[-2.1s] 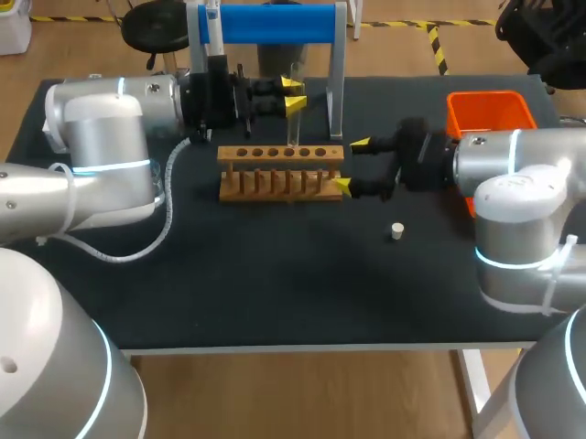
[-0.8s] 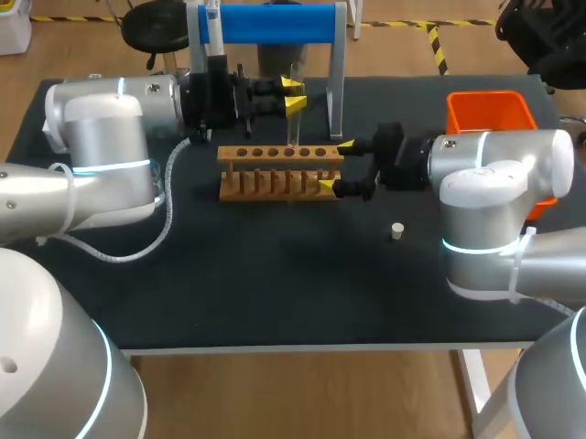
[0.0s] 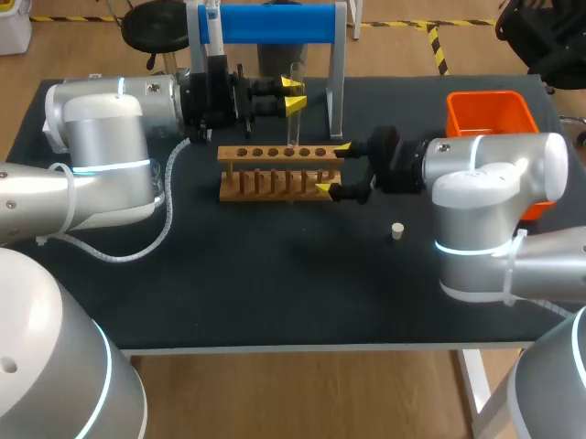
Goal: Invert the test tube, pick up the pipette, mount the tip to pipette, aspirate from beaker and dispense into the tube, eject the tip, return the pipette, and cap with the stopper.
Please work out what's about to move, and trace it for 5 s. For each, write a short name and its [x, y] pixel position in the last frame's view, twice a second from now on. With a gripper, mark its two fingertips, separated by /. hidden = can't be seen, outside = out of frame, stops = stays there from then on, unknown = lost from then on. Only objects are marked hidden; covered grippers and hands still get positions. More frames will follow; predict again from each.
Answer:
clear glass test tube: [295, 111] [295, 111] [295, 111] [296, 105] [298, 98] [299, 98] [298, 100] [296, 104] [295, 109] [293, 113] [291, 115]
robot's left gripper: [305, 88]/[306, 97] [305, 88]/[306, 97] [305, 88]/[306, 97] [305, 87]/[306, 96] [307, 77]/[310, 84] [306, 78]/[309, 84] [307, 81]/[309, 87] [303, 85]/[306, 92] [302, 89]/[305, 95] [300, 93]/[303, 100] [299, 95]/[302, 102]

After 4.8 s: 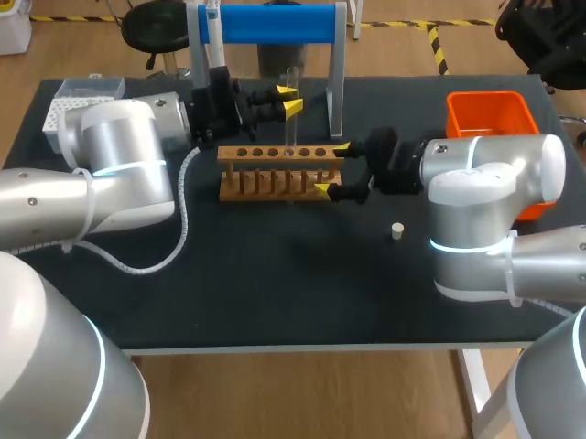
clear glass test tube: [291, 114] [290, 117] [290, 118] [289, 119] [288, 121] [288, 123] [288, 124] [288, 126] [287, 128] [287, 130] [287, 133]
robot's left gripper: [299, 94]/[302, 101] [299, 96]/[302, 103] [299, 96]/[301, 102] [297, 99]/[300, 106] [294, 100]/[297, 107] [296, 101]/[299, 108] [296, 103]/[299, 109] [295, 106]/[298, 112] [294, 109]/[297, 116] [293, 113]/[296, 118] [293, 115]/[296, 121]

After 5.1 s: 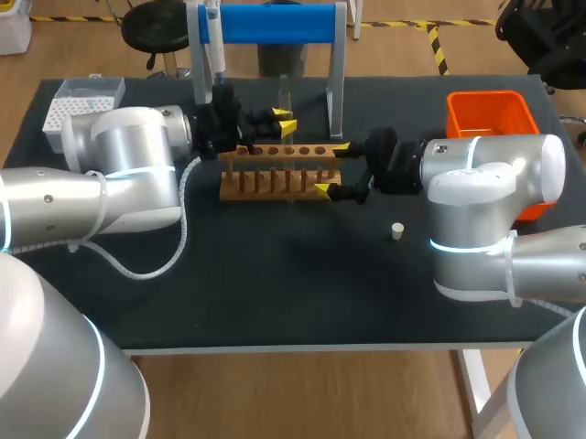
robot's left gripper: [293, 116]/[296, 122] [293, 118]/[296, 124] [293, 119]/[297, 126] [285, 108]/[299, 132] [257, 111]/[275, 135] [234, 115]/[255, 140] [181, 113]/[208, 133] [103, 119]/[142, 131] [76, 124]/[119, 132] [75, 119]/[117, 125] [70, 110]/[111, 115]

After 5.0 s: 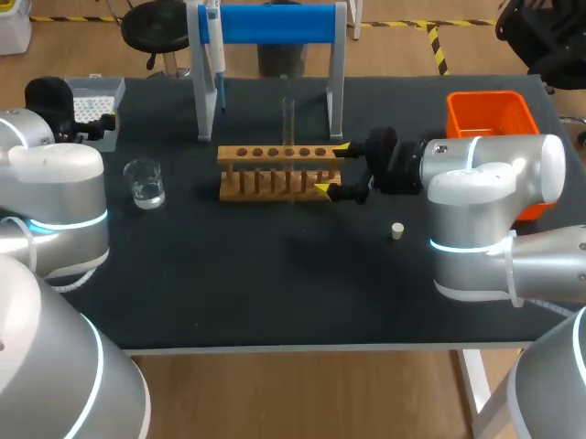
robot's left gripper: [70, 110]/[111, 115] [73, 109]/[112, 113] [68, 106]/[107, 112] [67, 106]/[107, 111] [68, 104]/[107, 109] [68, 104]/[107, 109] [66, 104]/[106, 109] [64, 99]/[102, 104] [72, 93]/[97, 97] [76, 94]/[95, 97] [79, 97]/[98, 100]

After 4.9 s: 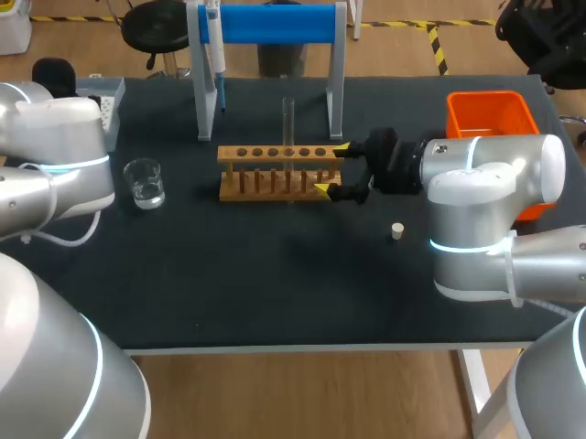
robot's left gripper: [79, 96]/[97, 99] [80, 98]/[98, 100] [81, 98]/[99, 100] [81, 98]/[98, 100] [83, 98]/[99, 101] [86, 99]/[96, 100] [90, 99]/[93, 99] [89, 94]/[92, 95] [88, 90]/[90, 91] [85, 86]/[88, 87] [83, 81]/[87, 82]

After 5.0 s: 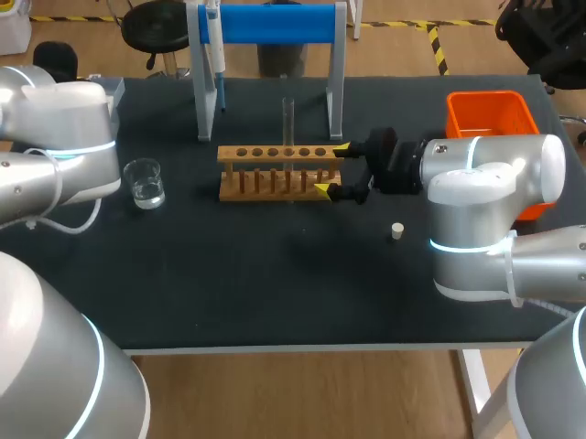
blue pipette tip: hidden hidden hidden hidden [117, 104] [151, 123] [191, 129] [230, 131] [257, 130] [262, 127] [263, 127]
robot's left gripper: [83, 81]/[87, 82] [82, 75]/[85, 76] [97, 74]/[100, 75] [89, 77]/[91, 78] [112, 85]/[114, 87] [158, 108]/[159, 111] [210, 115]/[210, 118] [247, 126]/[248, 129] [270, 114]/[270, 116] stops

